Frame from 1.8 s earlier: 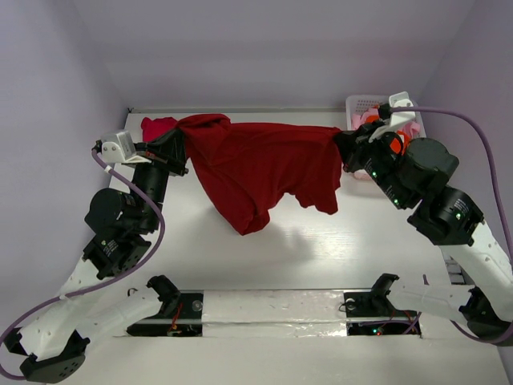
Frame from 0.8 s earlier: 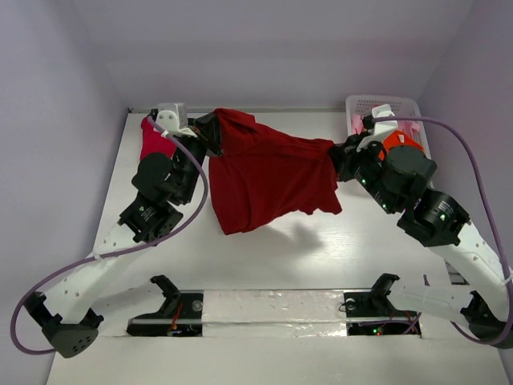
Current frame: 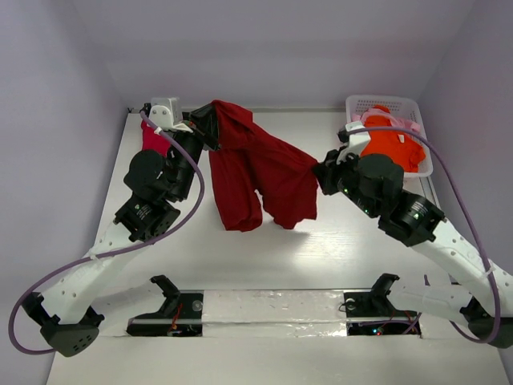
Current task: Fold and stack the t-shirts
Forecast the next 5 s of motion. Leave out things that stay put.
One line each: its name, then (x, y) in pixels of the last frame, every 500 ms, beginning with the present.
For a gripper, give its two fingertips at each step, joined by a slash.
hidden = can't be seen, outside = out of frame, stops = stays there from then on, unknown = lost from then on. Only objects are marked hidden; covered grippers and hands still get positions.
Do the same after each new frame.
dark red t-shirt: (257, 168) (234, 169) (239, 171) (241, 172) (243, 172) (243, 172) (243, 172) (244, 173) (266, 170) (289, 167) (311, 157)
robot's left gripper: (214, 103)/(215, 103) (217, 105)/(219, 105) (228, 108)/(230, 108) (233, 109)/(234, 109) (234, 108)/(235, 108) (235, 108)/(237, 108) (237, 109)/(238, 109) (237, 112)/(239, 112) (224, 110)/(257, 117) (234, 120)/(265, 127) (259, 139)/(283, 151)
robot's right gripper: (312, 164)/(313, 163) (298, 153)/(323, 146) (256, 131)/(276, 121) (260, 108)/(280, 98) (278, 114)/(297, 103) (258, 126)/(275, 115) (245, 130)/(261, 118) (254, 121)/(254, 121) (282, 99)/(282, 99) (309, 85)/(309, 85) (339, 60)/(339, 60)

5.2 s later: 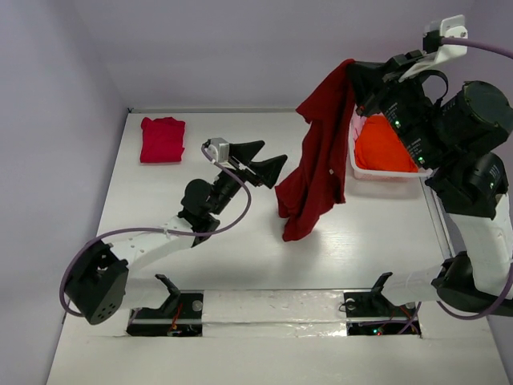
dark red t-shirt: (318, 152) (329, 153) (339, 155) (349, 156) (356, 158) (356, 156) (354, 152) (359, 156) (361, 161) (364, 157) (370, 161)
robot's left gripper: (263, 141)/(286, 154) (297, 167)/(308, 176) (298, 182)/(303, 184) (293, 180)/(294, 181) (288, 193)/(290, 195) (302, 210)/(305, 212) (310, 210)/(311, 210) (310, 202)/(310, 202) (306, 189)/(311, 195) (307, 210)/(311, 212) (310, 211)/(314, 212)
robot's right gripper: (348, 59)/(348, 59) (376, 51)/(376, 51) (388, 46)/(388, 46) (391, 56)/(391, 56) (400, 57)/(400, 57) (392, 51)/(392, 51) (396, 49)/(396, 49) (401, 57)/(401, 57) (406, 57)/(406, 57) (414, 55)/(414, 55) (422, 57)/(422, 57)

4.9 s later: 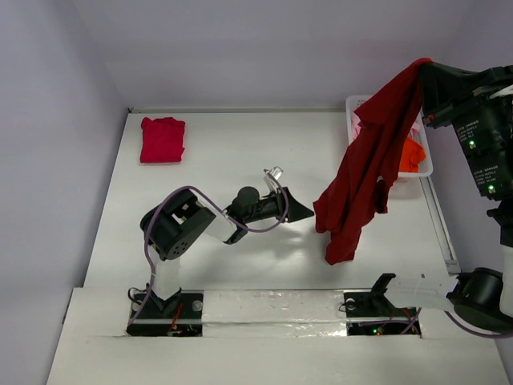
dark red t-shirt: (370, 160) (374, 165) (375, 165) (367, 167) (350, 174) (331, 182) (300, 194) (285, 195) (262, 199) (267, 203) (276, 213)
robot's left gripper: (309, 211)/(314, 212) (322, 209)/(326, 210) (330, 212)/(330, 212) (325, 202)/(326, 203) (292, 160)/(293, 160) (232, 145)/(233, 145) (209, 153)/(211, 153) (177, 150)/(178, 150) (143, 153)/(145, 152) (129, 162)/(130, 162) (131, 166)/(132, 166)
robot's right gripper: (422, 56)/(422, 56) (421, 59)/(421, 59) (421, 59)/(421, 59) (424, 62)/(424, 62) (419, 78)/(419, 78) (426, 121)/(426, 121) (381, 155)/(381, 155) (393, 159)/(393, 159) (384, 162)/(384, 162) (406, 171)/(406, 171) (412, 152)/(412, 152)

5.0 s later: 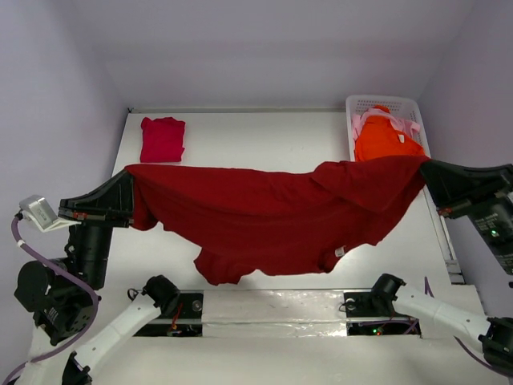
dark red t-shirt: (276, 213) (277, 205) (280, 206) (294, 207) (320, 191) (328, 196) (290, 217) (289, 211) (302, 201) (317, 209) (329, 221)
robot's left gripper: (131, 166)/(132, 166) (132, 170)/(133, 171) (138, 173)/(139, 174) (199, 169)/(200, 169) (223, 175)/(224, 176) (212, 177)/(213, 178) (203, 184)/(204, 185) (222, 178)/(223, 178) (207, 165)/(208, 166) (198, 169)/(199, 170) (174, 179)/(175, 180)
robot's right gripper: (416, 153)/(416, 153) (411, 146)/(411, 146) (409, 143)/(409, 143) (393, 133)/(393, 133) (421, 117)/(421, 117) (427, 118)/(427, 118) (367, 154)/(367, 154) (348, 158)/(348, 158) (404, 125)/(404, 125) (447, 133)/(447, 133) outside

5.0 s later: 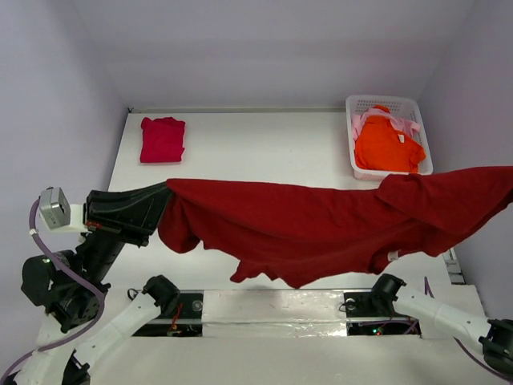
dark red t-shirt: (329, 222) (289, 217) (266, 222) (263, 224) (264, 221) (262, 215) (262, 204) (262, 198) stops
robot's left gripper: (175, 179)/(175, 180) (210, 169)/(211, 170) (223, 172)/(224, 173) (226, 170)/(227, 170) (232, 163)/(233, 163) (225, 147)/(226, 146) (218, 139)/(219, 139) (214, 135)/(215, 135) (218, 134)/(219, 134) (222, 134)/(223, 133) (223, 134)/(224, 134)
robot's right gripper: outside (382, 140)/(382, 140) (322, 163)/(322, 163) (309, 168)/(309, 168) (316, 155)/(316, 155) (305, 141)/(305, 141) (315, 131)/(315, 131) (318, 125)/(318, 125) (316, 127)/(316, 127) (309, 121)/(337, 121) (298, 126)/(323, 125)

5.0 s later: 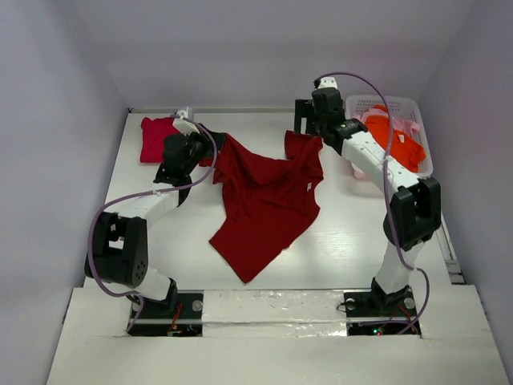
robot's left gripper: (223, 134)/(224, 134) (224, 134)/(225, 134) (223, 135)/(224, 134) (222, 134)/(223, 134) (220, 133)/(221, 133) (213, 132)/(219, 131) (206, 132)/(227, 129) (206, 134)/(227, 130) (205, 145)/(226, 140) stops
robot's right gripper: (299, 124)/(324, 124) (289, 115)/(309, 115) (287, 130)/(305, 129) (290, 150)/(305, 149) (289, 152)/(304, 151) (289, 153)/(305, 152) (289, 156)/(305, 156) (259, 189)/(274, 186) (261, 217)/(275, 215) (253, 228)/(267, 226) (250, 235)/(263, 234)

